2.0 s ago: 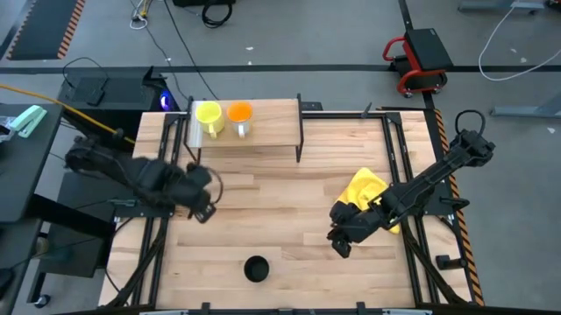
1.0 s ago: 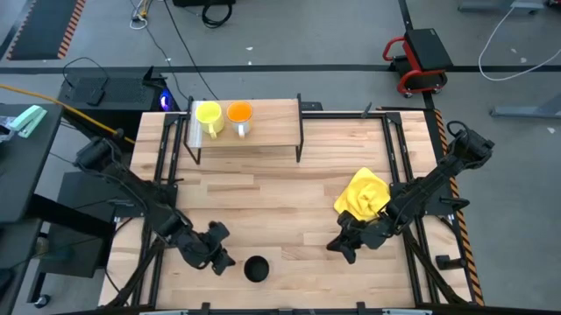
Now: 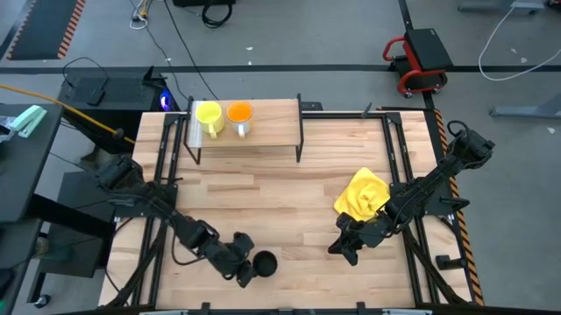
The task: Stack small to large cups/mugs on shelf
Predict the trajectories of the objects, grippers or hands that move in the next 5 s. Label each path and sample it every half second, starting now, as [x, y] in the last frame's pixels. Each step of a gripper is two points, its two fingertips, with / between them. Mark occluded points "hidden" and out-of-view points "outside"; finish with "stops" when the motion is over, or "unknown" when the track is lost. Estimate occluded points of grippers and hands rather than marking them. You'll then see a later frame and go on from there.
black cup: [265, 263] [268, 261] [271, 258] [274, 255] [282, 251] [293, 243] [295, 234] [292, 226] [290, 216] [290, 207] [289, 201]
robot's left gripper: [255, 275]/[256, 276] [261, 267]/[262, 268] [250, 281]/[250, 282] [262, 267]/[263, 267] [272, 262]/[272, 263] [283, 253]/[284, 254] [288, 242]/[288, 242] [288, 241]/[289, 242] [289, 238]/[290, 239] [292, 226]/[292, 226] [292, 223]/[292, 223]
robot's right gripper: [329, 252]/[329, 250] [329, 252]/[329, 251] [329, 253]/[330, 251] [327, 250]/[327, 248] [325, 249]/[326, 248] [318, 243]/[319, 242] [316, 252]/[317, 250] [303, 244]/[304, 242] [297, 228]/[298, 226] [294, 217]/[295, 215] [294, 215]/[295, 214]

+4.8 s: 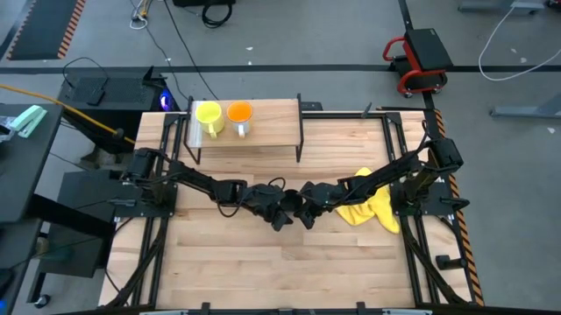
robot's left gripper: [292, 223]/[293, 223] [288, 222]/[289, 222] [280, 211]/[280, 211] [278, 175]/[278, 175] [262, 163]/[263, 163] [271, 175]/[273, 178] [283, 179]/[286, 183] [282, 181]/[284, 184] [277, 183]/[280, 186] [274, 186]/[276, 189] [273, 185]/[275, 189]
robot's right gripper: [294, 215]/[295, 214] [294, 215]/[295, 214] [294, 217]/[295, 215] [297, 206]/[298, 204] [311, 198]/[312, 196] [313, 198]/[314, 197] [311, 201]/[312, 199] [299, 208]/[300, 207] [293, 202]/[294, 200] stops

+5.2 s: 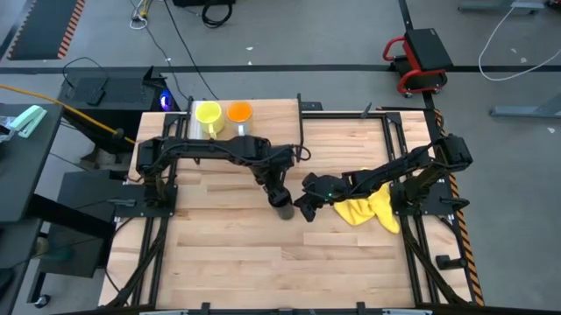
black cup: [282, 204] [283, 204] [284, 202] [284, 207] [283, 184] [280, 156] [274, 122] [271, 117] stops
robot's left gripper: [273, 186]/[275, 189] [274, 190]/[276, 193] [277, 192]/[279, 195] [279, 193]/[279, 194] [282, 181]/[282, 181] [275, 141]/[275, 141] [266, 107]/[266, 107] [264, 107]/[264, 107] [265, 106]/[265, 106] [267, 102]/[268, 104] [264, 92]/[266, 96]
robot's right gripper: [293, 204]/[295, 203] [295, 205]/[296, 203] [296, 205]/[297, 203] [296, 205]/[297, 203] [296, 204]/[297, 202] [303, 194]/[304, 192] [305, 189]/[306, 187] stops

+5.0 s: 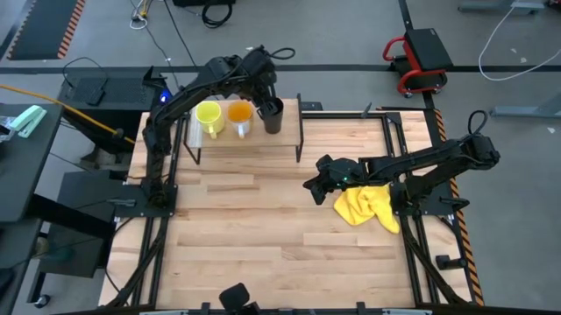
robot's left gripper: [264, 92]/[266, 96] [251, 86]/[254, 89] [228, 94]/[230, 98] [208, 108]/[210, 112] [180, 109]/[182, 114] [179, 121]/[181, 124] [190, 133]/[190, 136] [190, 138]/[191, 140] [189, 143]/[189, 146] [200, 149]/[200, 151] [210, 158]/[209, 161]
robot's right gripper: [304, 185]/[305, 184] [304, 183]/[305, 182] [318, 168]/[319, 167] [336, 157]/[335, 156] [340, 162]/[339, 161] [383, 142]/[381, 141] [411, 154]/[407, 151] [431, 151]/[428, 148] [414, 155]/[411, 153] [406, 159]/[403, 157] [395, 161]/[392, 159]

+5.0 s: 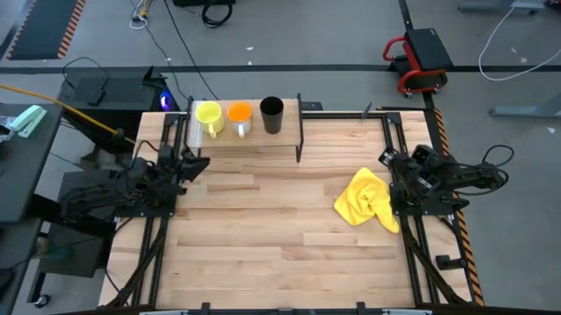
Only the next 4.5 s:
robot's left gripper: [210, 158]/[209, 161] [214, 164]/[213, 168] [219, 172]/[220, 175] stops
robot's right gripper: [395, 161]/[392, 159] [371, 170]/[370, 168] [353, 170]/[353, 168] stops

